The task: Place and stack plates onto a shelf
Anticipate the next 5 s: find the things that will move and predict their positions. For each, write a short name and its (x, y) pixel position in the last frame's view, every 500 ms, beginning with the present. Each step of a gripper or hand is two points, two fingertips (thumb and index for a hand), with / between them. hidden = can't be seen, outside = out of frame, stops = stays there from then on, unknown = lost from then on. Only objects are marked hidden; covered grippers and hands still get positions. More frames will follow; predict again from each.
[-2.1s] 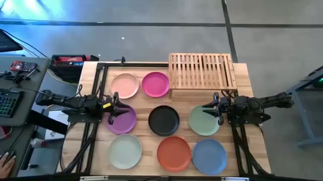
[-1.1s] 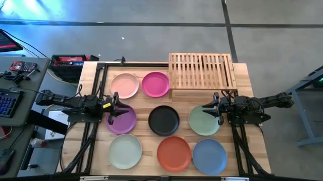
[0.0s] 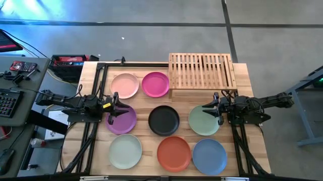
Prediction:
hand on the right: outside outside outside outside outside outside outside outside (74, 42)/(77, 44) (66, 65)/(69, 67) (66, 66)/(69, 67)
robot's left gripper: (130, 108)/(129, 111) (130, 108)/(129, 111) (130, 108)/(129, 111) (130, 105)/(129, 107) (129, 101)/(129, 102) (129, 102)/(129, 105) stops
robot's right gripper: (202, 111)/(202, 107) (202, 111)/(202, 107) (202, 111)/(202, 107) (202, 111)/(202, 107) (203, 110)/(202, 107) (211, 100)/(210, 97) (230, 89)/(229, 85) (209, 88)/(209, 86) (193, 103)/(195, 101) (190, 113)/(192, 112) (189, 120)/(192, 120)

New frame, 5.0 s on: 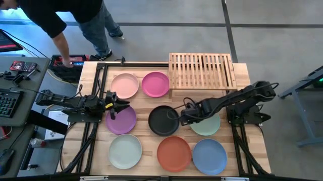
green plate: (204, 120) (204, 120) (204, 120) (205, 119) (202, 118) (194, 117) (187, 112) (181, 105) (188, 84) (188, 64) (184, 59)
hand on the right: (66, 66)/(69, 67) (66, 66)/(69, 67) (66, 66)/(69, 67) (66, 66)/(69, 67) (69, 63)/(73, 65) (77, 43)/(81, 45) (79, 21)/(84, 23) outside outside outside outside
robot's right gripper: (189, 120)/(192, 120) (187, 122)/(190, 121) (188, 122)/(191, 121) (189, 122)/(190, 121) (187, 123)/(187, 123) (183, 121)/(183, 121) (176, 119)/(176, 119) (173, 112)/(173, 112) (181, 94)/(181, 94) (183, 76)/(183, 76) (181, 72)/(181, 72)

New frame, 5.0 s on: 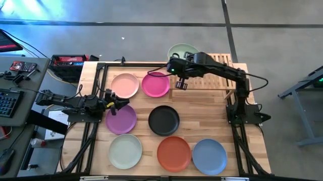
green plate: (184, 59) (185, 63) (185, 66) stops
robot's left gripper: (129, 100)/(130, 102) (129, 99)/(129, 100) (129, 99)/(129, 100) (129, 99)/(129, 100) (129, 99)/(129, 100) (129, 99)/(129, 100) (125, 92)/(125, 94) (118, 85)/(120, 88) (121, 93)/(123, 95) (125, 96)/(127, 98) (129, 96)/(132, 98)
robot's right gripper: (181, 72)/(181, 72) (179, 75)/(179, 75) (178, 77)/(178, 77) (177, 79)/(177, 79) (177, 80)/(177, 79) (175, 81)/(176, 79) (173, 77)/(174, 75) (168, 84)/(169, 82) (167, 94)/(168, 92) stops

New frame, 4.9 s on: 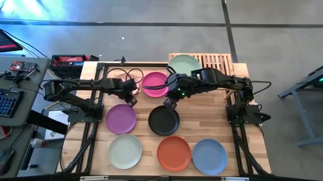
light pink plate: (125, 86) (124, 86) (124, 86) (123, 86) (131, 88) (138, 91) (145, 91) (149, 90) (150, 90) (153, 92) (156, 95)
robot's left gripper: (129, 96)/(131, 98) (130, 96)/(132, 98) (130, 96)/(130, 97) (129, 98)/(129, 98) (128, 101)/(128, 101) (131, 104)/(131, 104) (135, 103)/(135, 103) (139, 101)/(139, 101) (140, 102)/(139, 102) (140, 105)/(139, 106) (140, 103)/(139, 107)
robot's right gripper: (166, 96)/(168, 94) (166, 96)/(168, 94) (166, 96)/(168, 94) (166, 96)/(168, 94) (167, 92)/(169, 91) (167, 86)/(169, 85) (166, 86)/(168, 85) (165, 87)/(167, 86) (166, 87)/(166, 87) (167, 88)/(167, 88) (171, 87)/(171, 87)

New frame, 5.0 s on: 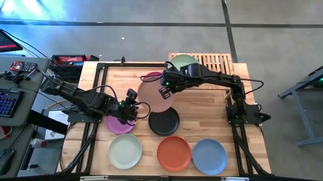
light pink plate: (156, 95) (163, 84) (170, 73) (177, 69) (184, 65) stops
robot's left gripper: (140, 103)/(139, 107) (140, 99)/(139, 102) (139, 96)/(139, 99) (138, 87)/(139, 91) (139, 79)/(141, 82) (138, 75)/(140, 79) stops
robot's right gripper: (171, 87)/(171, 87) (177, 77)/(177, 77) (184, 64)/(184, 64) (196, 50)/(196, 50) (200, 55)/(200, 55) (197, 60)/(197, 60) (197, 60)/(197, 60) (197, 59)/(197, 59) (197, 60)/(197, 60) (196, 60)/(198, 59) (197, 56)/(199, 56)

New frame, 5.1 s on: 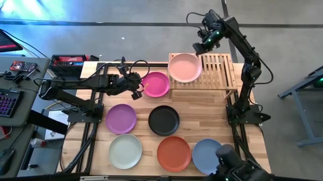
robot's left gripper: (139, 77)/(141, 80) (135, 81)/(137, 84) (130, 85)/(132, 88) (131, 87)/(133, 90) stops
robot's right gripper: (196, 55)/(199, 54) (184, 64)/(186, 62) (176, 91)/(178, 89) (179, 117)/(181, 114) (184, 136)/(188, 133) (185, 142)/(188, 140) (184, 144)/(187, 142) (185, 144)/(187, 143) (187, 145)/(187, 145) (186, 145)/(186, 145) (184, 144)/(185, 143)

